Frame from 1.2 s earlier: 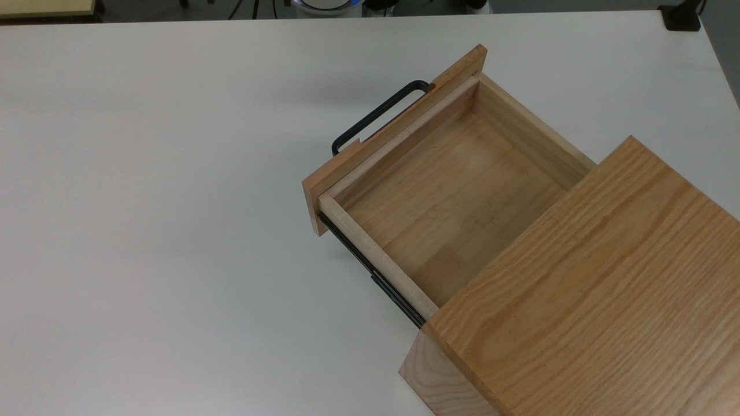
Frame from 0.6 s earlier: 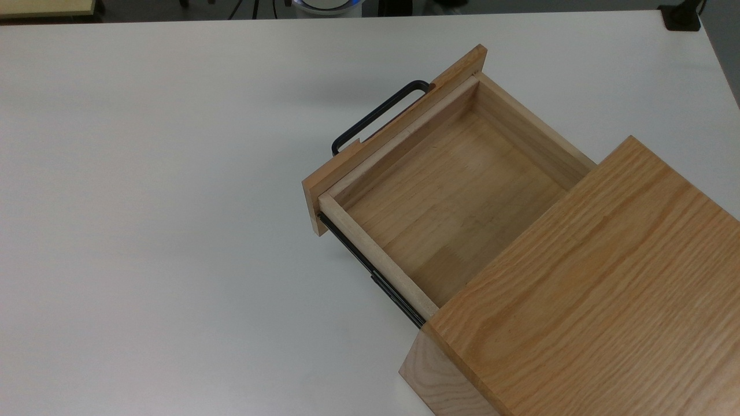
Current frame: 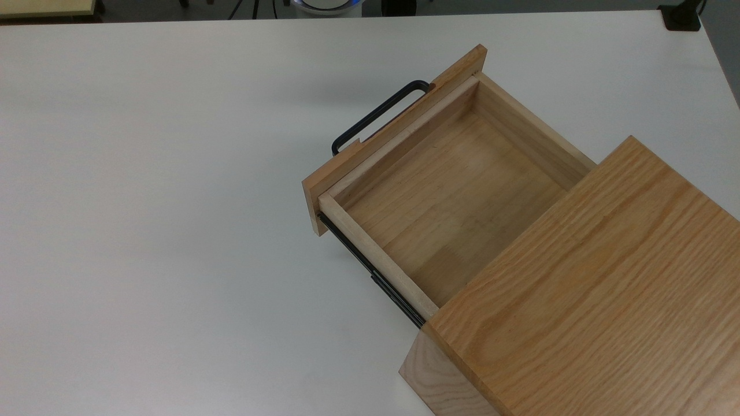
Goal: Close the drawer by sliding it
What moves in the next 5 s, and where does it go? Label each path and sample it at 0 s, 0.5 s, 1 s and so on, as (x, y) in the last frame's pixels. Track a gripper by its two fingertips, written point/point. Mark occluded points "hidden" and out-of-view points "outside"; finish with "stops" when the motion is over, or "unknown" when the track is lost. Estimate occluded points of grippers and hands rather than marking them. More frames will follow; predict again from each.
wooden drawer with black handle: (456, 194) (456, 194) (456, 194) (457, 196) (464, 202) (493, 228) (531, 261) (554, 281) (573, 299) (581, 307) (589, 313)
gripper: (218, 1)/(287, 4) (221, 25)/(285, 11) (272, 59)/(320, 42) (334, 83)/(335, 83) (383, 125)/(383, 125) (413, 142)/(414, 142) (436, 175)/(437, 175) (457, 193)/(458, 193) (475, 206)/(475, 206) (490, 217)/(490, 217) (480, 222)/(481, 222)

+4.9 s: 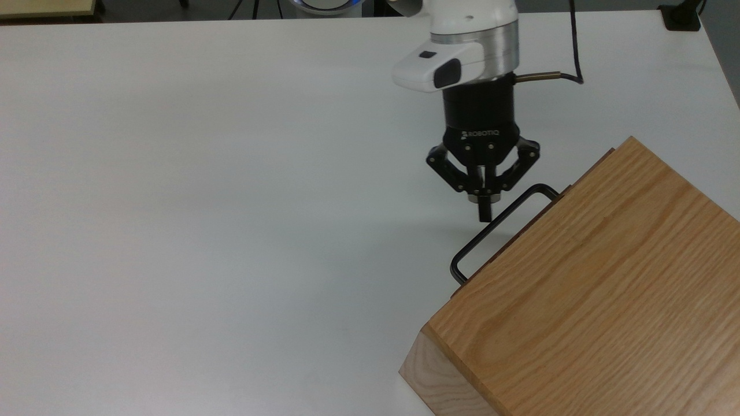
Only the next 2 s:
gripper: (485, 223)/(486, 223) (402, 140)/(402, 140) (343, 29)/(344, 29) outside outside

